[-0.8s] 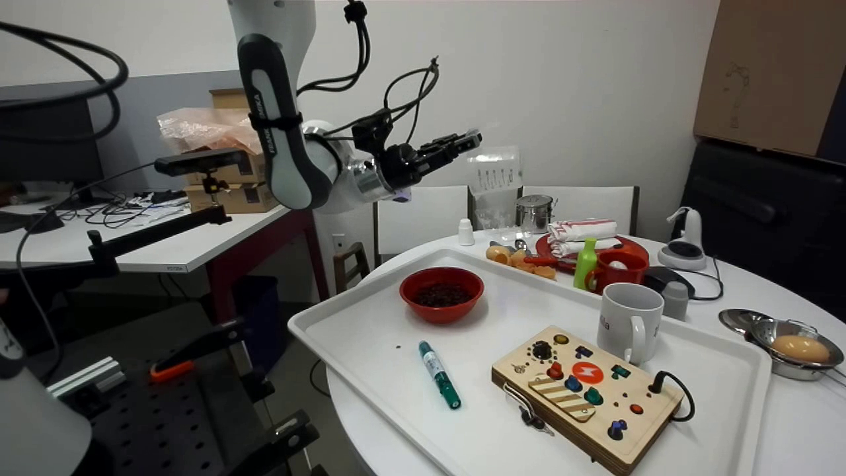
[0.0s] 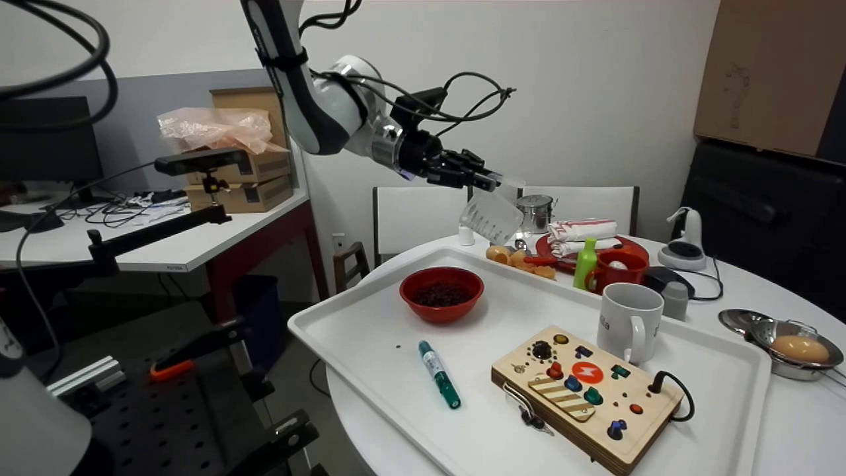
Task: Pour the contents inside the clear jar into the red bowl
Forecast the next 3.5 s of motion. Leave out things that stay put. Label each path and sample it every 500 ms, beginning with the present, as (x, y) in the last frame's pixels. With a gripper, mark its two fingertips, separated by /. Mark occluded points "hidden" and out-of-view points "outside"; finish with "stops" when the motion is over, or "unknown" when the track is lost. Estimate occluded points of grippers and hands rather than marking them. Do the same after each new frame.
clear plastic jar: (493, 212) (490, 236) (494, 246) (501, 253) (515, 266) (521, 278) (526, 284) (527, 286)
gripper: (501, 179)/(496, 185) (508, 212)/(499, 217) (507, 239)/(494, 244) (519, 249)/(504, 253) (534, 266)/(519, 270) (534, 282)/(519, 285) (539, 282)/(521, 285) (552, 276)/(507, 283)

